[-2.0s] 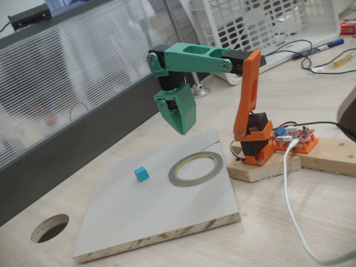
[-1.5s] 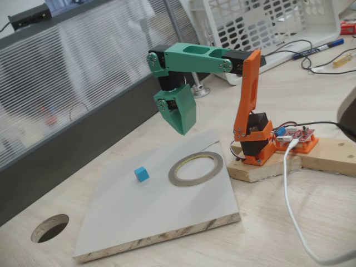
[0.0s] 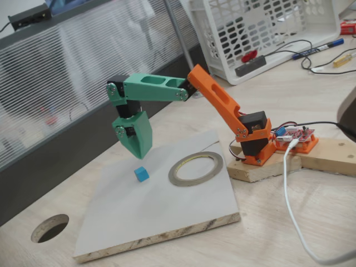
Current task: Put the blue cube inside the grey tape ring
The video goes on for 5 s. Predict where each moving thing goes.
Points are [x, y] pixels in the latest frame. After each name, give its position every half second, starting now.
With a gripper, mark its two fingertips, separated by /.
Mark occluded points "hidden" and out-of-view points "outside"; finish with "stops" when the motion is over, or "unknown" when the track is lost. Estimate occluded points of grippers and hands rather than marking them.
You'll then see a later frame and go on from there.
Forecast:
gripper: [149, 163]/[150, 163] [142, 164]/[143, 163] [144, 166]/[146, 165] [145, 166]/[164, 146] [148, 166]/[169, 142] [154, 174]/[173, 149] [154, 174]/[173, 150] [155, 178]/[166, 164] [150, 180]/[157, 171] stops

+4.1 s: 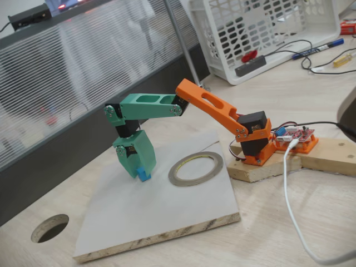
blue cube: [144, 174] [144, 174] [144, 174] [152, 169] [164, 161] [177, 152] [190, 157] [190, 161] [190, 155] [189, 157] [189, 157]
gripper: [150, 180]/[157, 172] [150, 180]/[156, 173] [150, 180]/[156, 173] [147, 172]/[153, 165] [159, 161]/[165, 154] [184, 159]/[189, 152] [198, 162]/[202, 154] [199, 164]/[205, 156] [199, 160]/[205, 153] [197, 163]/[203, 156] [197, 163]/[203, 156]

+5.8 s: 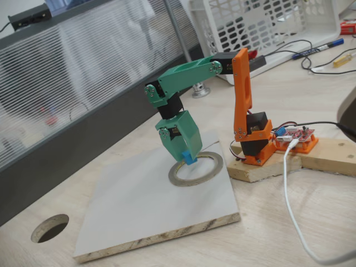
blue cube: [189, 157] [182, 165] stops
gripper: [197, 163]/[203, 156] [196, 161]/[212, 141] [195, 160]/[212, 140] [165, 144]/[185, 127] [169, 146]/[180, 136] [186, 146]/[186, 146] [204, 144]/[205, 143] stops

